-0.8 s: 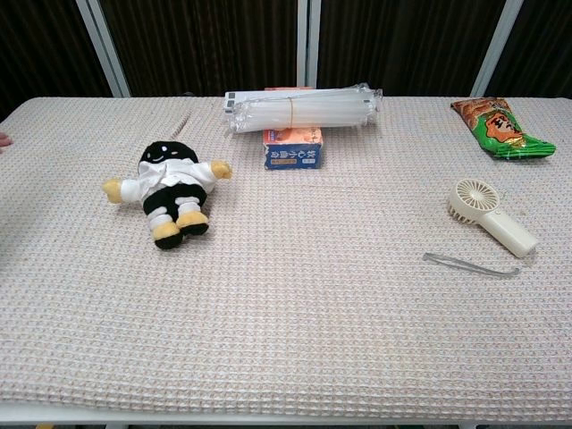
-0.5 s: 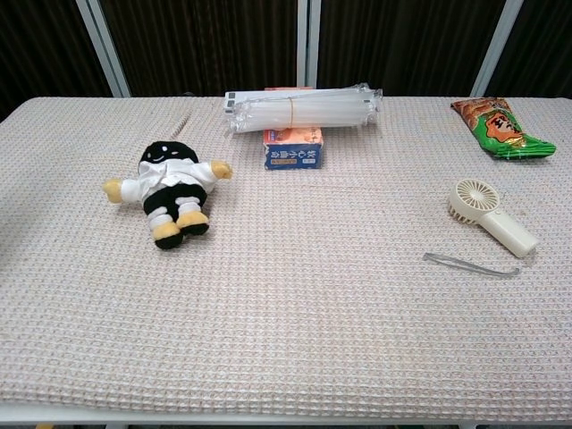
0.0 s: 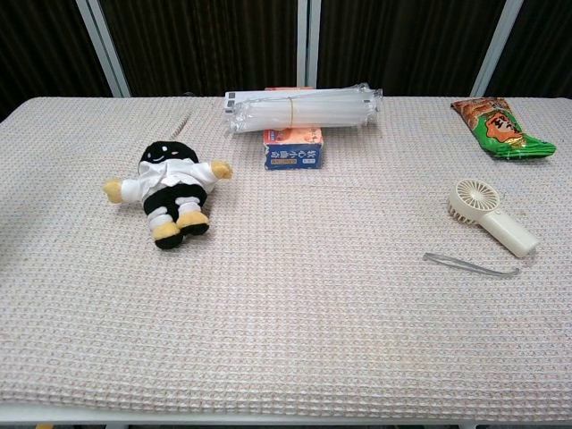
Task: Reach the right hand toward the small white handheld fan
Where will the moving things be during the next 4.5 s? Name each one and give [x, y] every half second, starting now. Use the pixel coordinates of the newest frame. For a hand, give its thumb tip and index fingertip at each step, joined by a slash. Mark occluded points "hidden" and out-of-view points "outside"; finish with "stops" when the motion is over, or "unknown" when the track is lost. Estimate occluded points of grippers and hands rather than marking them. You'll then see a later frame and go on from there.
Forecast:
right robot hand: outside outside [562, 240]/[513, 205] [557, 239]/[508, 205] [550, 241]/[502, 208] [548, 244]/[499, 210] [546, 243]/[498, 207] [547, 246]/[498, 209] [542, 246]/[494, 208] [543, 233]/[496, 200]

